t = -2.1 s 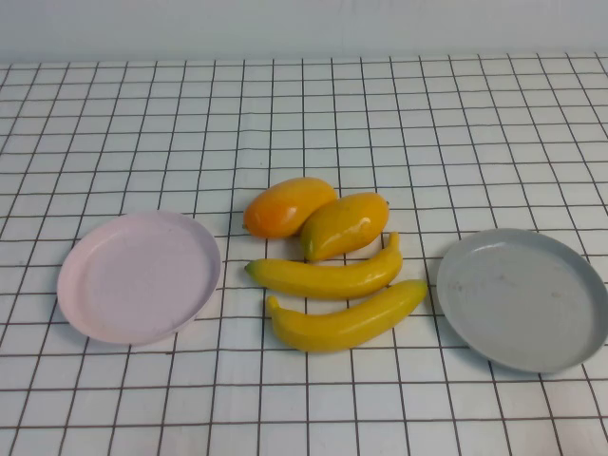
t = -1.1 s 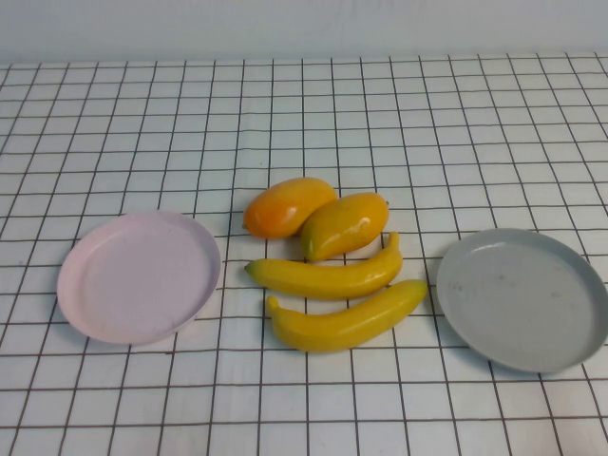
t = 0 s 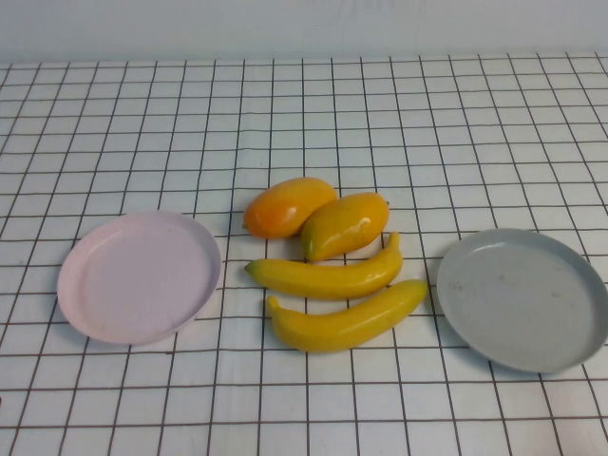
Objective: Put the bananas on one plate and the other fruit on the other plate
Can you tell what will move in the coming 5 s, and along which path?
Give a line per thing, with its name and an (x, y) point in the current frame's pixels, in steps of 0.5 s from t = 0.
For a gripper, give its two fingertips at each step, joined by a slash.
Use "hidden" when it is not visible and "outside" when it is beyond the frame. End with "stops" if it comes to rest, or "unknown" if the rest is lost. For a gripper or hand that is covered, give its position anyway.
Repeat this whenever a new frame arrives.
orange mango: (290, 207) (290, 207) (290, 207) (290, 207) (290, 207) (290, 207) (290, 206) (291, 204) (267, 171) (197, 171) (138, 255)
robot's left gripper: outside outside (39, 291)/(39, 291) (192, 192)/(192, 192) (246, 160)/(247, 161) (263, 170)/(291, 210) (271, 171)/(294, 214) (271, 194)/(295, 232) (256, 186)/(278, 219) (155, 112)/(195, 142) (101, 264)/(141, 294)

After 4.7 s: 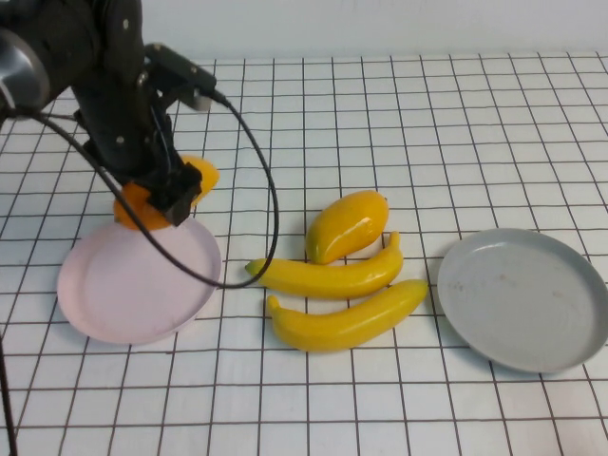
orange mango: (166, 194) (119, 295) (100, 276) (95, 259) (101, 249) (101, 251) (105, 254) (109, 257) hidden hidden hidden
yellow mango with green tip: (347, 226) (347, 226) (347, 226) (347, 226) (347, 226) (347, 226) (347, 226) (347, 226) (350, 218) (353, 218) (306, 201)
robot's left gripper: (136, 185)/(175, 213) (89, 291)/(129, 319) (73, 277)/(123, 298) (56, 261)/(110, 281) (64, 254)/(118, 273) (64, 246)/(123, 270) (124, 212)/(169, 255) (281, 166)/(311, 215) (324, 192)/(349, 238) (341, 199)/(364, 245) (339, 206)/(359, 237)

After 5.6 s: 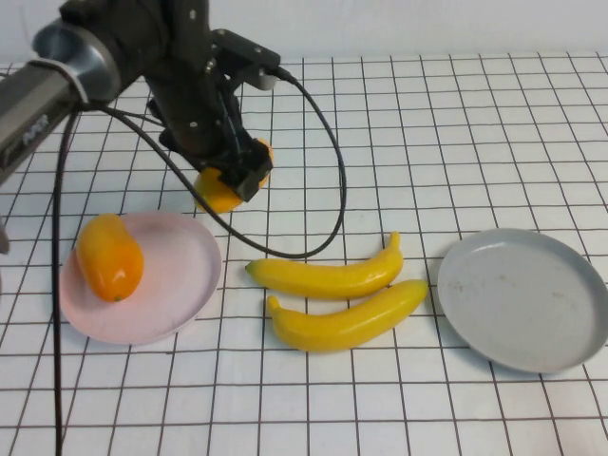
yellow mango with green tip: (234, 176) (181, 262) (179, 275) (183, 284) stops
robot's left gripper: (213, 171)/(247, 193) (156, 259)/(196, 274) (145, 251)/(199, 270) (187, 152)/(194, 156) (88, 291)/(88, 291) outside outside outside stops

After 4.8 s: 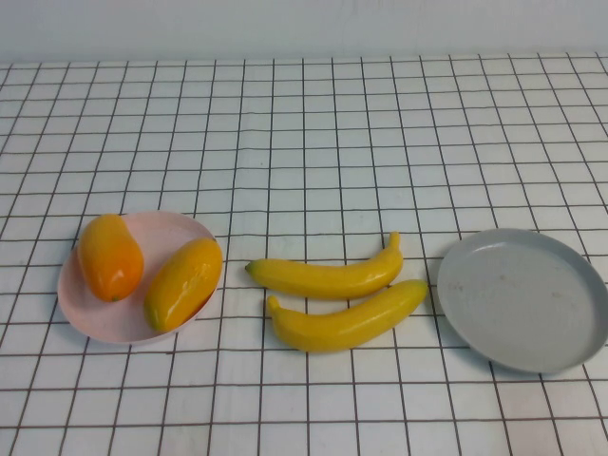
yellow banana: (346, 322) (346, 322) (346, 322) (346, 322) (346, 322) (361, 318) (436, 300) (511, 282) (570, 268) (564, 274) (558, 280)
robot's right gripper: outside outside outside (436, 311)/(459, 289) (342, 375)/(340, 325) (332, 368)/(329, 323) (316, 342)/(320, 312) (450, 274)/(475, 255) (519, 271)/(551, 259) (450, 245)/(488, 221) (326, 309)/(328, 260)

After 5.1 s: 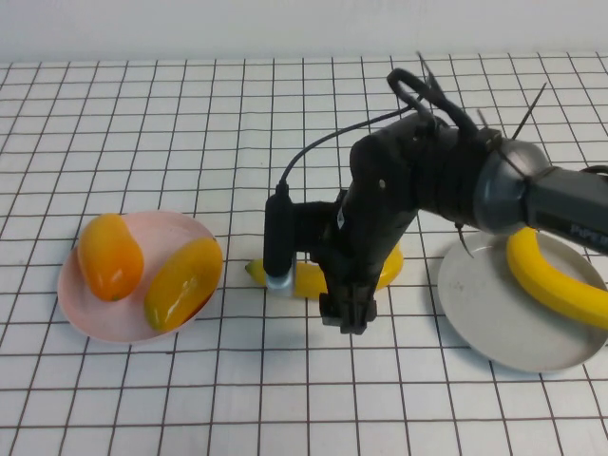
yellow banana with dark green tip: (330, 276) (398, 281) (467, 285) (536, 290) (526, 300) (516, 311) (512, 315) stops
robot's right gripper: (330, 318)/(331, 270) (323, 309)/(326, 270) (360, 243)/(381, 222) (498, 286)/(531, 270) (491, 302)/(524, 291) (491, 253)/(509, 248) (542, 178)/(542, 178) outside outside outside outside

